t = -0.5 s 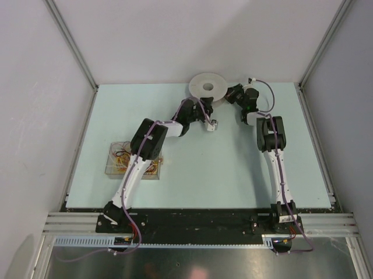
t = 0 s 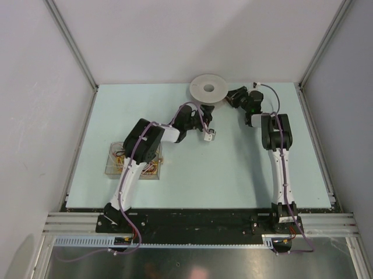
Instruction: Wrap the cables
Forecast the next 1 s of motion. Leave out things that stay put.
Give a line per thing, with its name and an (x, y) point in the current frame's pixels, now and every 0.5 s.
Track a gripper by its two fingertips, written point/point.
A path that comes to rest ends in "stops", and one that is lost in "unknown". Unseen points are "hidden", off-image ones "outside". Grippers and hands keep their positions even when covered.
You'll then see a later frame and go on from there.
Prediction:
robot's left gripper: (215, 108)/(213, 118) (214, 108)/(212, 119) (207, 96)/(208, 112)
robot's right gripper: (224, 93)/(225, 95) (241, 99)/(242, 102) (253, 95)/(258, 100)

